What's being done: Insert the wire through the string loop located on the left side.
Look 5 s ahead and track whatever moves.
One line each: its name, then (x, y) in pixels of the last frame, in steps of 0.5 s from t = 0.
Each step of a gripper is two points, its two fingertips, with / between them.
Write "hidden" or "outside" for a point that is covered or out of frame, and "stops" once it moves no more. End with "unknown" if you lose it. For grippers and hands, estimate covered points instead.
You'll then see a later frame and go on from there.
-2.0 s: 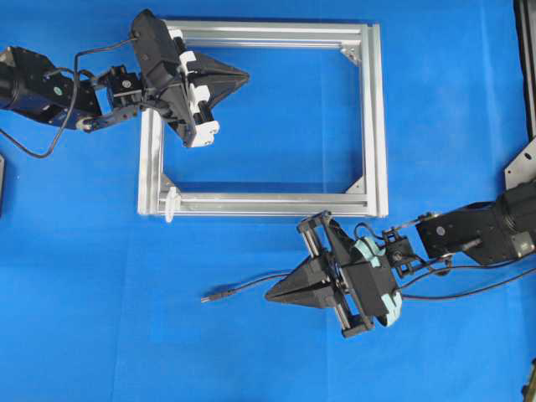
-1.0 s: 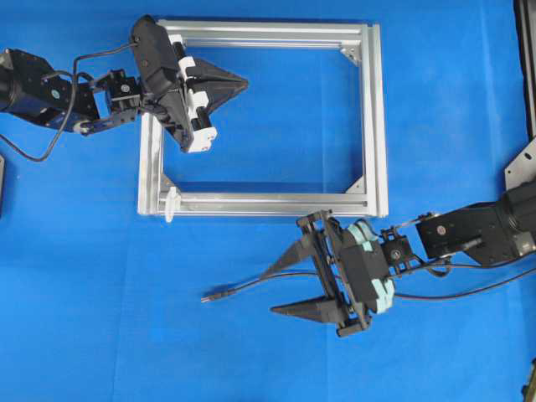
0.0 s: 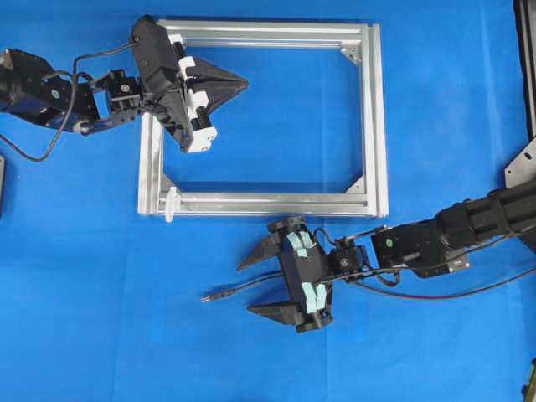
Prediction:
black wire with plug: (368, 287) (367, 287) (366, 286) (365, 286) (365, 284) (365, 283) (365, 283) (365, 277) (365, 247) (365, 234) (362, 235)
robot's right gripper: (249, 316)/(240, 268) (245, 300)/(242, 281) (242, 286)/(242, 285) (241, 283)/(241, 283) (242, 281)/(242, 281) (242, 281)/(242, 281) (242, 282)/(242, 281) (243, 271)/(243, 270) (243, 212)/(243, 212) (242, 202)/(242, 201) (241, 202)/(241, 201)

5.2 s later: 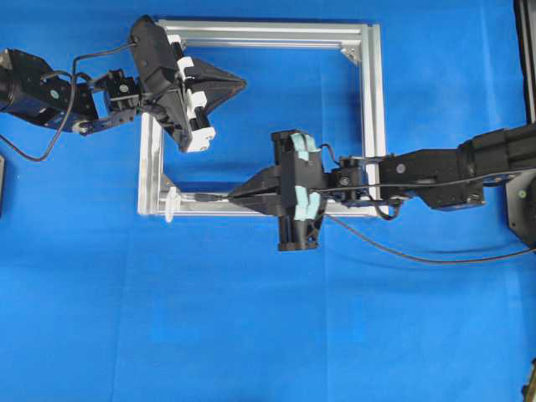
black wire with plug: (360, 235) (358, 237) (356, 239) (356, 239) (352, 239) (344, 240) (335, 241) (330, 242) stops
robot's left gripper: (244, 81)/(246, 85) (244, 82)/(246, 85) (244, 81)/(245, 85) (244, 82)/(245, 85) (244, 82)/(245, 85) (244, 80)/(245, 84) (244, 80)/(246, 84) (243, 79)/(245, 83) (225, 80)/(226, 83) (165, 83)/(166, 87) (146, 83)/(147, 86)
robot's right gripper: (232, 201)/(232, 200) (223, 202)/(223, 202) (223, 203)/(223, 202) (223, 203)/(223, 202) (223, 202)/(223, 202) (212, 206)/(212, 206) (176, 207)/(176, 207) (172, 206)/(172, 205) stops

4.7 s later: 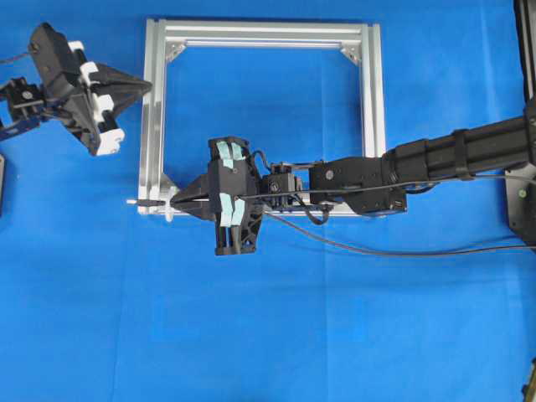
robot's left gripper: (149, 84)/(151, 87) (150, 98)/(151, 101) (147, 181)/(147, 185) (146, 199)/(145, 203) (148, 181)/(143, 222) (149, 174)/(141, 233) (163, 181)/(156, 236) (165, 181)/(159, 236) (165, 181)/(159, 236) (161, 205)/(160, 211) (161, 205)/(161, 212)

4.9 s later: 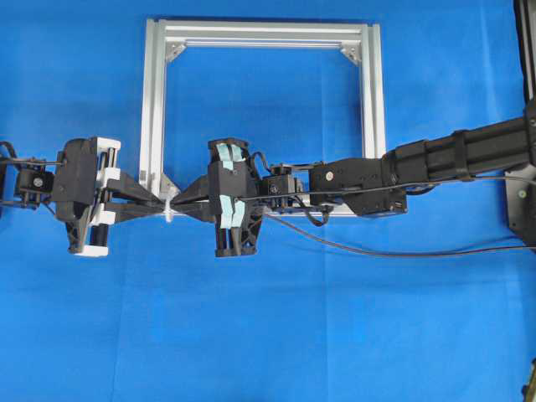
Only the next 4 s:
black wire with plug: (330, 243) (330, 243) (326, 244) (315, 251) (305, 251) (305, 251) (314, 240) stops
robot's left gripper: (161, 205)/(161, 212) (161, 205)/(161, 212) (154, 204)/(153, 210) (113, 208)/(112, 215) (94, 208)/(93, 215) (94, 208)/(93, 215) (99, 174)/(92, 223) (100, 171)/(93, 221) unknown
robot's right gripper: (172, 207)/(172, 207) (173, 223)/(174, 194) (174, 235)/(176, 182) stops

